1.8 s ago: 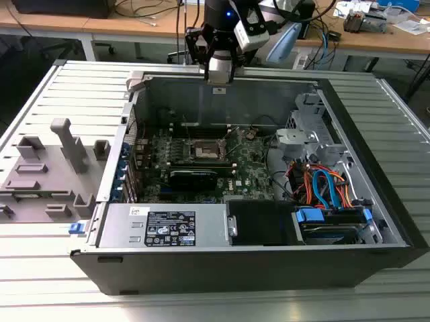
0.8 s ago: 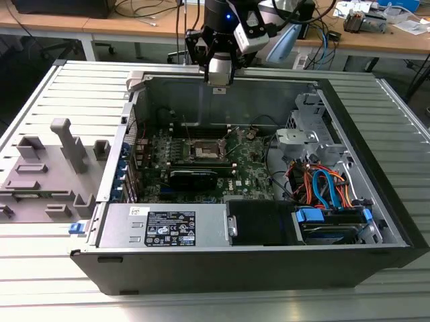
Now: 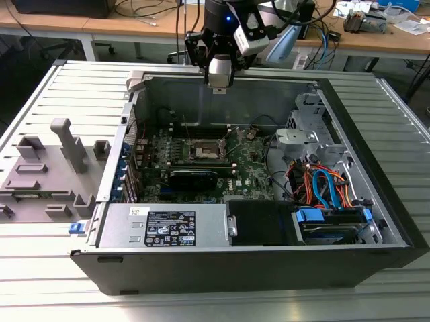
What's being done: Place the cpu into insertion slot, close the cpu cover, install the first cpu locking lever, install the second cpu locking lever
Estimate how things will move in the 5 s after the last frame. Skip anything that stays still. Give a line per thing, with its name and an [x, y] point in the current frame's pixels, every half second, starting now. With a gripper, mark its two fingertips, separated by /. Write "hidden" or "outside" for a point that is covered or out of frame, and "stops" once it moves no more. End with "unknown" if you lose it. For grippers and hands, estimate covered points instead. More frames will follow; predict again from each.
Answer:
square silver CPU: [219, 81] [219, 81] [219, 81] [219, 82] [219, 83] [219, 85] [218, 89] [218, 92] [217, 94] stops
gripper: [229, 84]/[208, 83] [229, 85]/[208, 83] [229, 85]/[208, 84] [229, 86]/[208, 85] [229, 86]/[208, 85] [229, 91]/[208, 90] [229, 92]/[208, 91] [228, 95]/[208, 93] [228, 95]/[208, 94] [228, 96]/[208, 94] [228, 99]/[208, 98]

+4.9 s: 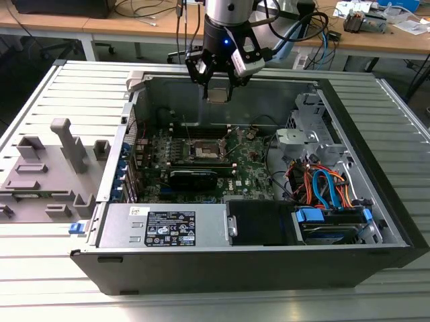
square silver CPU: [217, 96] [217, 97] [217, 97] [217, 99] [218, 101] [218, 104] [217, 104] [217, 105] [217, 106] stops
gripper: [228, 99]/[208, 98] [228, 99]/[208, 98] [228, 100]/[207, 99] [228, 102]/[208, 101] [228, 104]/[208, 103] [228, 107]/[208, 106] [228, 108]/[208, 106] [228, 108]/[207, 107] [227, 109]/[207, 108] stops

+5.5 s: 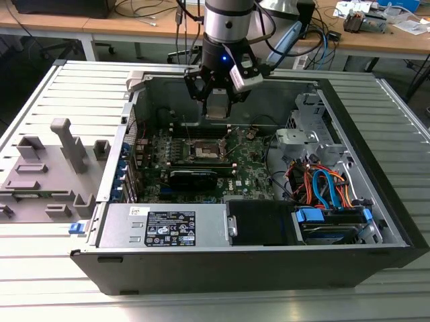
square silver CPU: [216, 113] [216, 116] [216, 118] [216, 118] [215, 124] [215, 125] [214, 125] [214, 127] stops
gripper: [227, 115]/[207, 114] [226, 120]/[206, 119] [226, 120]/[206, 119] [226, 121]/[206, 120] [225, 127]/[206, 126] [225, 128]/[206, 127] [225, 128]/[206, 127] [224, 130]/[205, 129] stops

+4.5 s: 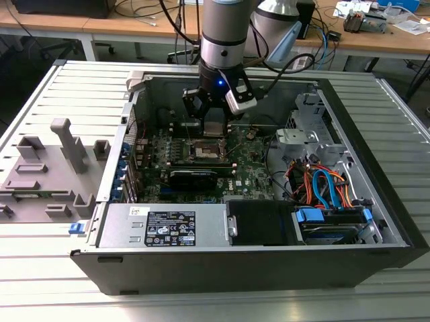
square silver CPU: [214, 129] [213, 129] [213, 130] [213, 130] [213, 131] [213, 131] [213, 132] [213, 134] [213, 136] stops
gripper: [224, 131]/[204, 130] [224, 132]/[204, 131] [223, 132]/[204, 132] [223, 133]/[204, 133] [223, 133]/[204, 133] [223, 134]/[204, 134] [223, 134]/[203, 134] [222, 138]/[203, 138] stops

